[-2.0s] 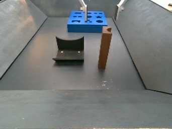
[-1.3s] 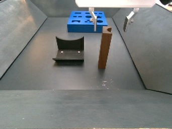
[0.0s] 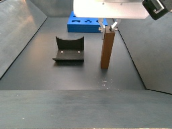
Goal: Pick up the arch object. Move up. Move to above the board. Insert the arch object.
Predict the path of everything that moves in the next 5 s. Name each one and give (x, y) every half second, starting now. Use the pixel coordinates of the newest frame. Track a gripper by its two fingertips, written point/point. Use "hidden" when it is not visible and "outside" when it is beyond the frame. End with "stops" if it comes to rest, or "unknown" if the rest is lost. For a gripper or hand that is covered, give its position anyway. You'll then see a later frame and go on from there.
brown arch block: (108, 48) (105, 44) (108, 32) (110, 17) (112, 3) (112, 0) (107, 0) hidden hidden hidden (90, 0)
gripper: (101, 38)/(112, 38) (99, 35)/(110, 35) (101, 19)/(113, 20) (103, 1)/(117, 2) outside outside outside outside outside outside outside

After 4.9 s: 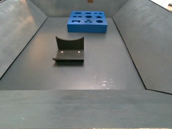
brown arch block: (91, 0) (86, 0) (82, 0) (79, 0) (79, 0) (78, 0) (77, 0) (75, 1) (75, 3) (74, 5) (74, 7)

